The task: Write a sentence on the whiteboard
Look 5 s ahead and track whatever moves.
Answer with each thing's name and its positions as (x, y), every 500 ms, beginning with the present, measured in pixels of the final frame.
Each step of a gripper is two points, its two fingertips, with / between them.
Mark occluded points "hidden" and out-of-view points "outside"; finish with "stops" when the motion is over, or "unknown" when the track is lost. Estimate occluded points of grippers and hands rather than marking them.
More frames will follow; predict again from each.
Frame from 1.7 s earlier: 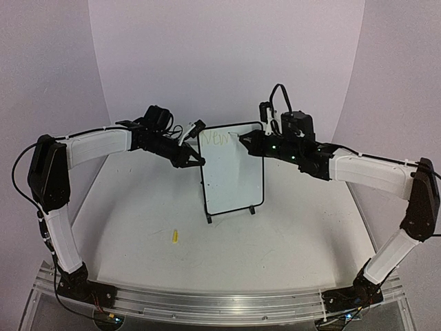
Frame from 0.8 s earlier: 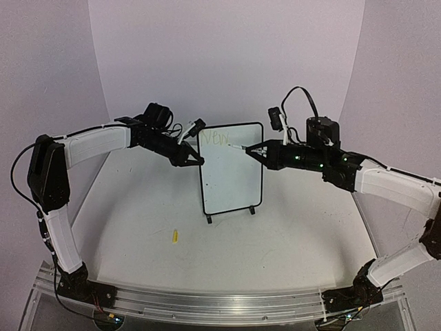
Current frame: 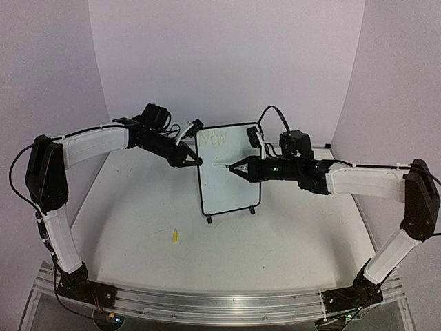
white marker pen: (230, 167) (223, 161) (219, 157) (218, 161) (219, 162) (220, 161) (220, 159) (222, 155) (223, 153) (222, 155) (222, 162)
right gripper: (229, 170)/(229, 166) (222, 163)/(222, 160) (217, 160)/(218, 157) (217, 163)/(218, 160) (218, 164)/(218, 161) (219, 163)/(219, 160) (218, 161)/(219, 158) (220, 158)/(220, 154) (221, 155)/(222, 152) (221, 158)/(221, 154) (221, 165)/(221, 161)

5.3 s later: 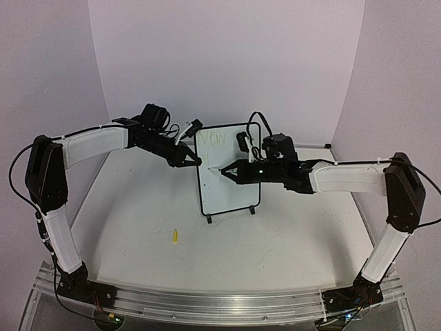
white marker pen: (222, 171) (221, 163) (221, 156) (222, 157) (224, 159) (220, 165) (226, 162) (233, 159) (229, 155) (226, 158) (225, 164)
right gripper: (221, 173)/(221, 170) (220, 166)/(220, 162) (219, 159)/(220, 155) (221, 160)/(221, 156) (223, 161)/(223, 158) (220, 168)/(220, 164) (225, 165)/(225, 162) (232, 162)/(232, 158) (228, 158)/(228, 155) (225, 161)/(225, 158) (223, 166)/(224, 163)

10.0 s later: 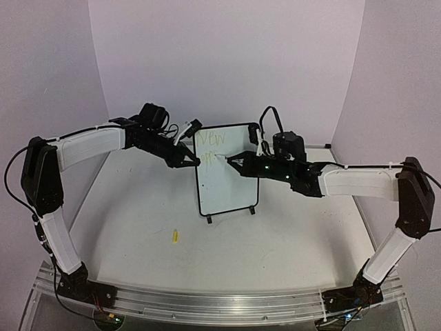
white marker pen: (228, 159) (229, 159) (229, 157) (229, 154) (231, 154) (240, 155) (242, 155) (237, 154) (233, 155) stops
right gripper: (227, 162)/(227, 159) (228, 162)/(228, 158) (228, 161)/(228, 157) (228, 157)/(229, 153) (230, 157)/(231, 153) (238, 158)/(239, 154) (240, 158)/(241, 155) (236, 157)/(236, 154) (232, 157)/(232, 154) stops

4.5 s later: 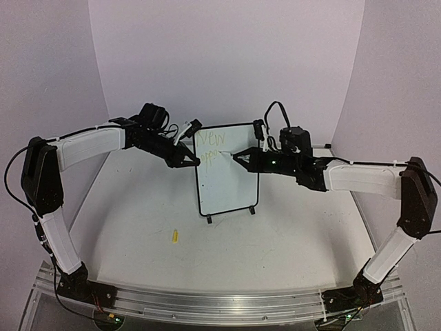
white marker pen: (234, 156) (234, 157) (234, 158) (235, 158) (237, 157) (239, 156) (241, 157) (239, 160) (239, 159) (242, 156) (242, 154)
right gripper: (233, 159)/(233, 155) (233, 160)/(233, 156) (233, 161)/(233, 157) (234, 161)/(234, 157) (235, 159)/(236, 156) (238, 159)/(239, 155) (240, 160)/(241, 156) (238, 163)/(238, 160) (238, 162)/(238, 158) (241, 159)/(241, 155) (241, 156)/(242, 153)

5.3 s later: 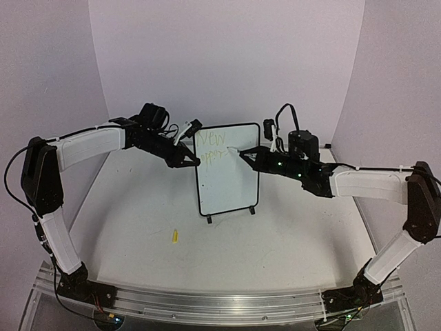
white marker pen: (240, 153) (240, 156) (241, 161) (243, 162) (251, 151) (256, 153) (251, 157) (247, 157) stops
right gripper: (239, 156)/(240, 152) (239, 159)/(240, 155) (240, 165)/(241, 161) (242, 166)/(243, 162) (249, 154)/(250, 150) (254, 155)/(255, 152) (249, 159)/(250, 156) (245, 160)/(246, 156) (245, 157)/(246, 153) (245, 159)/(245, 155) (245, 160)/(245, 157)

